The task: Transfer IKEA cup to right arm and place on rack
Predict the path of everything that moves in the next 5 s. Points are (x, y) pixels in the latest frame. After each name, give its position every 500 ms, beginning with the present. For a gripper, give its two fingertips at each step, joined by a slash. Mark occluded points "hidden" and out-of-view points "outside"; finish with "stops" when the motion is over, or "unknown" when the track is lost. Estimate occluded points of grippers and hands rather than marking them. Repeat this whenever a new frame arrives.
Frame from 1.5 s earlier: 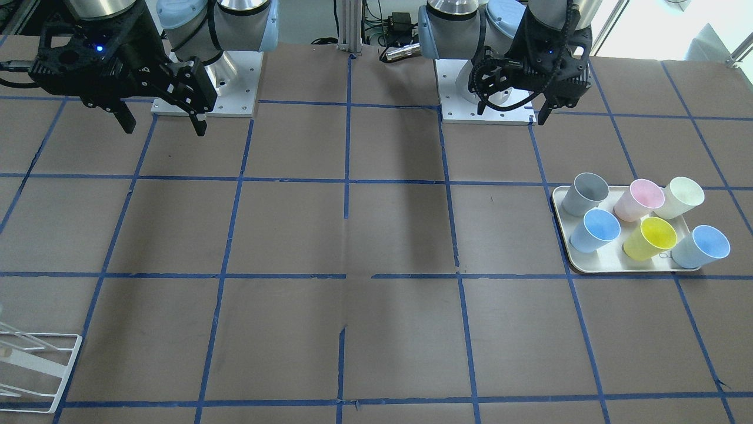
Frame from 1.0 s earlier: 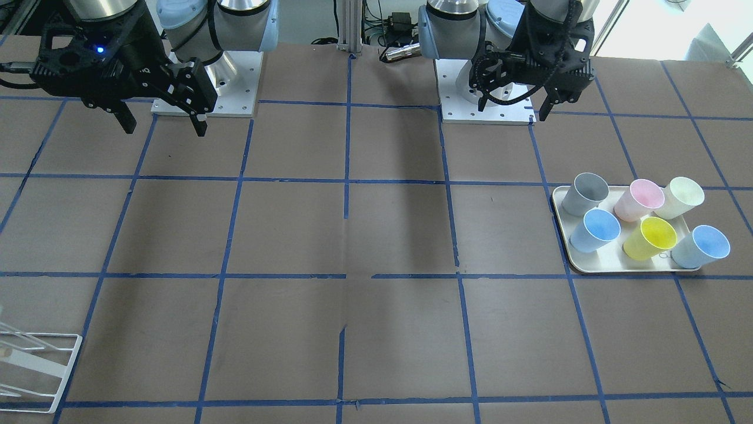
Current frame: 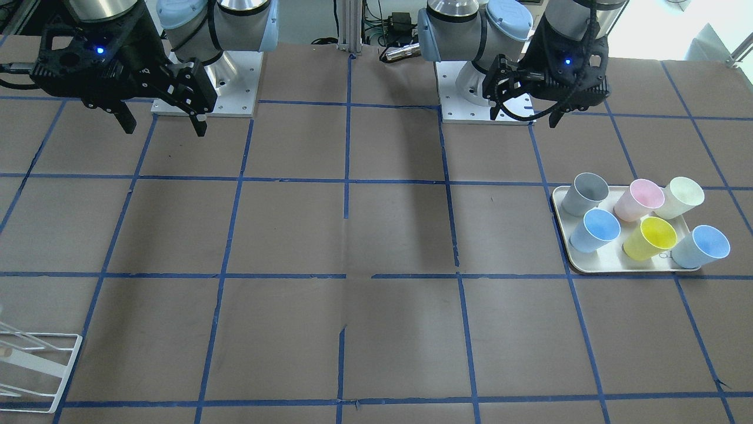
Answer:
light blue cup: (594, 230) (594, 230) (594, 230) (594, 230) (594, 230) (594, 230) (594, 230) (595, 223) (586, 212) (506, 180) (453, 151)
robot's left gripper: (549, 125)/(495, 118) (595, 145)/(543, 136) (642, 189)/(594, 176) (646, 221)/(603, 206) (639, 234)/(609, 223) (628, 237)/(602, 227) (619, 239)/(598, 230) (611, 234)/(610, 234) (611, 217)/(610, 217) (526, 182)/(525, 182) (450, 143)/(449, 143)
robot's right gripper: (200, 132)/(135, 129) (196, 122)/(129, 123) (140, 122)/(67, 124) (30, 120)/outside outside (22, 144)/outside (75, 132)/(68, 164) (144, 96)/(150, 130) (206, 36)/(214, 72) (249, 16)/(255, 56) (288, 7)/(293, 57)

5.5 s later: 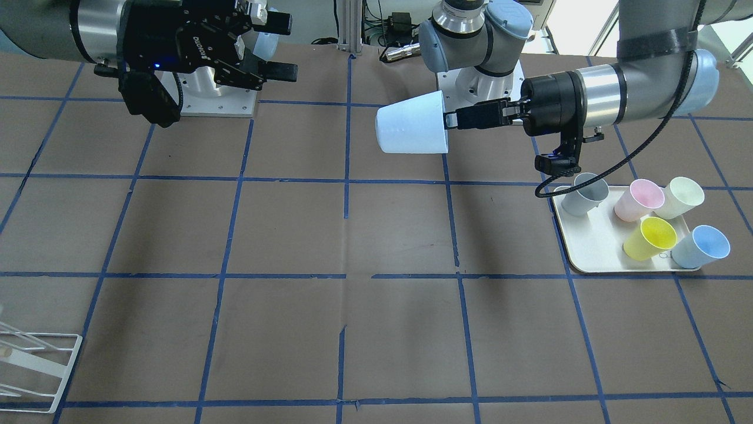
light blue cup: (413, 124) (382, 116) (359, 111) (355, 111) (350, 111) (347, 111) (348, 111) (348, 111) (346, 111) (322, 124) (283, 147)
robot's left gripper: (426, 125)/(426, 125) (388, 109)/(388, 109) (372, 110)/(372, 110) (369, 114)/(370, 114) (359, 110)/(360, 110) (359, 108)/(359, 108) (359, 107)/(359, 107) (359, 106)/(359, 107) (361, 106)/(362, 107) (391, 105)/(395, 109) (458, 114)/(437, 109)
robot's right gripper: (293, 25)/(299, 70) (304, 54)/(308, 89) (307, 75)/(311, 104) (322, 86)/(323, 111) (326, 97)/(328, 121) (329, 93)/(330, 119) (334, 91)/(334, 117) (337, 98)/(338, 116) (336, 98)/(337, 117) (322, 91)/(323, 113) (290, 96)/(282, 119)

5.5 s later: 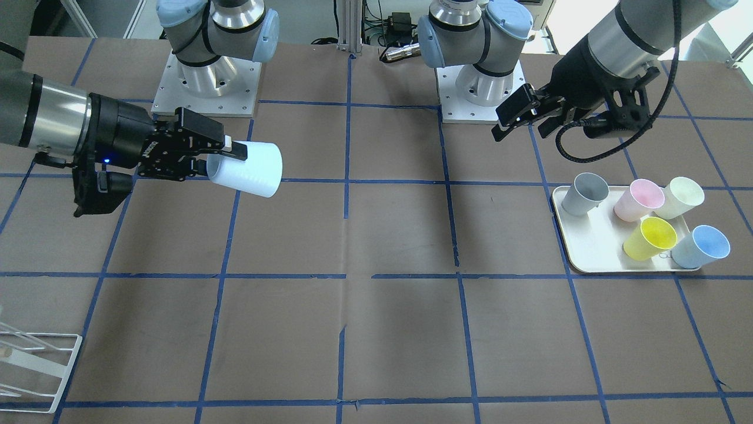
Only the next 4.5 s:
light blue cup: (246, 168) (122, 217) (44, 259) (5, 287) (4, 297) (2, 308) (13, 319) (22, 321) stops
robot's left gripper: (538, 134)/(496, 137) (546, 125)/(498, 130) (531, 138)/(480, 137) stops
robot's right gripper: (241, 155)/(220, 171) (127, 205)/(94, 215) (19, 244)/outside outside outside outside outside outside (63, 235)/outside (155, 166)/(88, 172)

